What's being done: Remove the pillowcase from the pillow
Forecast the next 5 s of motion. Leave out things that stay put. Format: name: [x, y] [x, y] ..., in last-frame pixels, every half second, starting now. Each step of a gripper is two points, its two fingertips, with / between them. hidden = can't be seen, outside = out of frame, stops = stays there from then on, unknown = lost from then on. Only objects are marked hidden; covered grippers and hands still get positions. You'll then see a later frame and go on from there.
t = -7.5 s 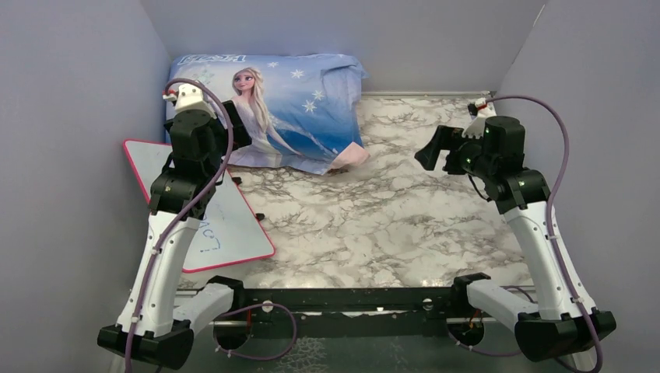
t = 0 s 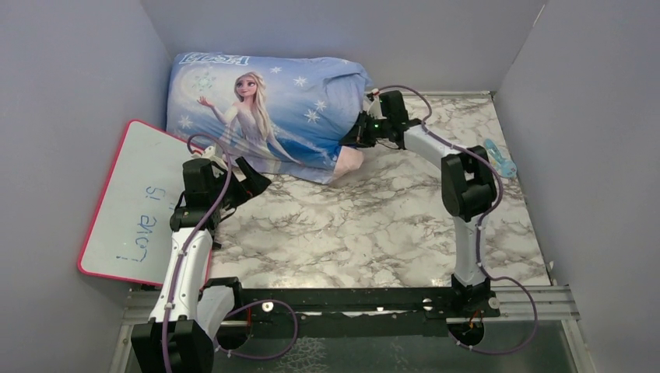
pillow in blue and pink pillowcase: [268, 114] [306, 132] [345, 151] [353, 155] [353, 161] [355, 179] [362, 186] [374, 175] [364, 176] [343, 184] [322, 191]
robot's left gripper: [249, 191]/[270, 180] [255, 192]/[276, 182] [272, 186]/[292, 179] [285, 183]/[305, 178] [279, 182]/[301, 177] [284, 183]/[305, 177] [296, 183]/[316, 178] [310, 193]/[329, 191] [349, 160]/[368, 160] [276, 178]/[302, 168] [242, 184]/[268, 168]
robot's right gripper: [342, 145]/[342, 145] [386, 163]/[386, 163] [400, 211]/[403, 212] [428, 139]/[457, 147] [391, 135]/[407, 137] [397, 182]/[410, 183] [396, 165]/[419, 171] [389, 161]/[389, 161] [409, 128]/[409, 128] [320, 180]/[323, 179] [339, 163]/[355, 146]

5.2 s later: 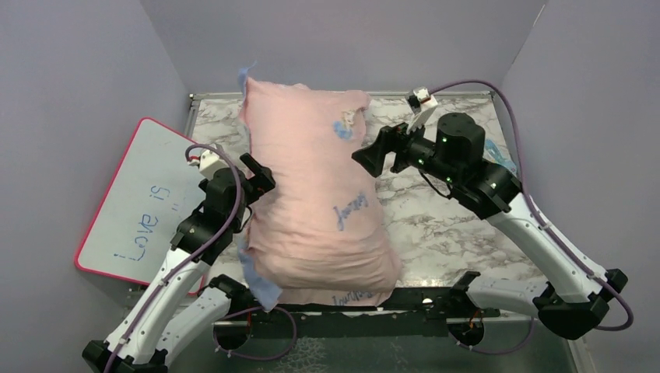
pillow in blue and pink pillowcase: [315, 194] [326, 193] [337, 192] [349, 192] [356, 185] [359, 184] [365, 185] [373, 184] [379, 183] stops
robot's left gripper: [241, 185]/[268, 169] [252, 192]/[278, 178] [274, 187]/[288, 182] [325, 156]/[338, 155] [306, 146]/[333, 146] [272, 185]/[300, 179] [280, 198]/[301, 194] [316, 191]/[317, 191] [272, 184]/[297, 179] [262, 208]/[283, 201] [263, 213]/[287, 205]
robot's right gripper: [353, 153]/[378, 142] [346, 196]/[365, 197] [336, 192]/[337, 192] [383, 191]/[385, 192] [396, 176]/[418, 177] [344, 192]/[359, 182] [350, 200]/[363, 193] [369, 223]/[378, 219] [360, 202]/[384, 191] [334, 216]/[350, 205] [348, 211]/[354, 207]

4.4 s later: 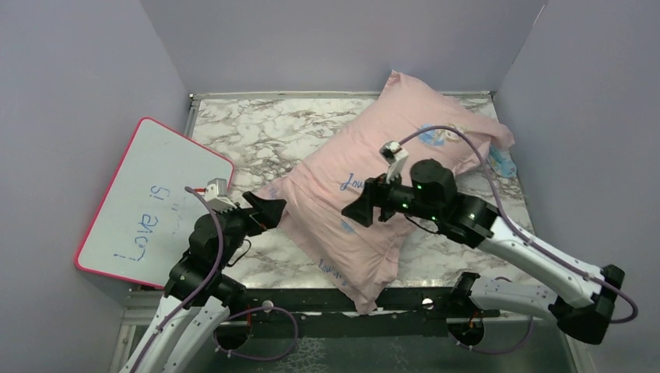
robot's left gripper: [262, 207]/[284, 200] [262, 212]/[285, 204] [271, 216]/[294, 209] [281, 216]/[303, 212] [298, 196]/[319, 193] [327, 201]/[347, 202] [318, 212]/[318, 212] [313, 227]/[313, 227] [316, 223]/[316, 223] [313, 223]/[313, 223] [304, 224]/[304, 224]
robot's right gripper: [342, 212]/[359, 201] [345, 213]/[352, 209] [340, 213]/[354, 204] [352, 199]/[352, 199] [376, 182]/[376, 182] [371, 193]/[371, 193] [373, 194]/[373, 194] [368, 194]/[370, 194] [318, 195]/[332, 180] [331, 176]/[331, 176] [401, 154]/[401, 154]

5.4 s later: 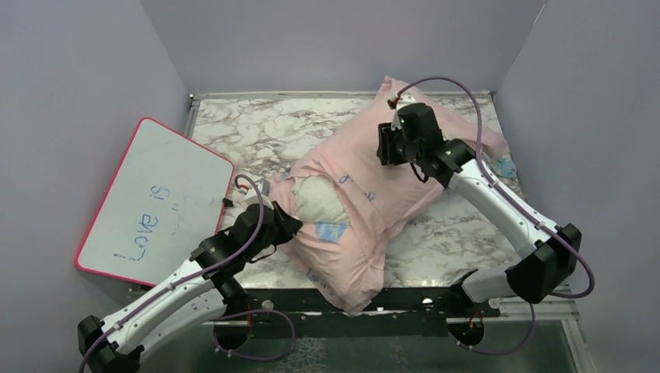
pillow in blue and pink pillowcase: [376, 188] [376, 188] [383, 184] [385, 183] [386, 182] [384, 189] [382, 194] [383, 192] [383, 191] [387, 189] [390, 189]
robot's left gripper: [300, 223]/[300, 223] [302, 223]/[302, 223] [307, 219]/[307, 219] [295, 199]/[316, 197] [294, 188]/[297, 188] [282, 199]/[282, 199] [289, 204]/[289, 204] [290, 204]/[290, 204] [290, 204]/[290, 204] [286, 201]/[286, 201] [285, 208]/[297, 203]
robot's right gripper: [376, 153]/[389, 150] [315, 177]/[328, 168] [376, 153]/[376, 153] [372, 173]/[372, 173] [374, 174]/[374, 174] [369, 176]/[369, 176] [342, 170]/[353, 162] [300, 210]/[316, 190] [318, 194]/[319, 194] [343, 182]/[343, 182] [332, 193]/[338, 189]

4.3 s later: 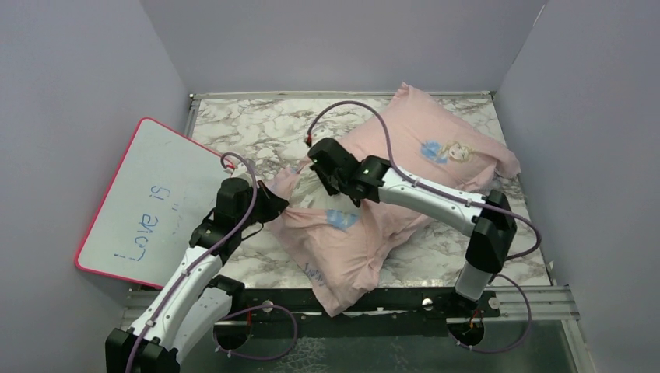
pillow in blue and pink pillowcase: [386, 189] [388, 189] [389, 189] [389, 190] [392, 187] [399, 181] [404, 176] stops
robot's left gripper: [286, 202]/[286, 202] [290, 205]/[290, 205] [289, 203]/[304, 201] [334, 224]/[349, 232] [337, 236]/[349, 240] [328, 214]/[328, 214] [320, 192]/[320, 192] [308, 206]/[312, 206] [305, 219]/[322, 213] [321, 203]/[336, 193] [329, 207]/[329, 207]
robot's right gripper: [331, 178]/[331, 178] [339, 187]/[339, 187] [347, 195]/[358, 185] [374, 221]/[387, 215] [381, 221]/[382, 221] [369, 223]/[370, 222] [358, 222]/[368, 220] [361, 221]/[362, 220] [361, 220]/[362, 220] [361, 221]/[362, 221] [353, 213]/[364, 209]

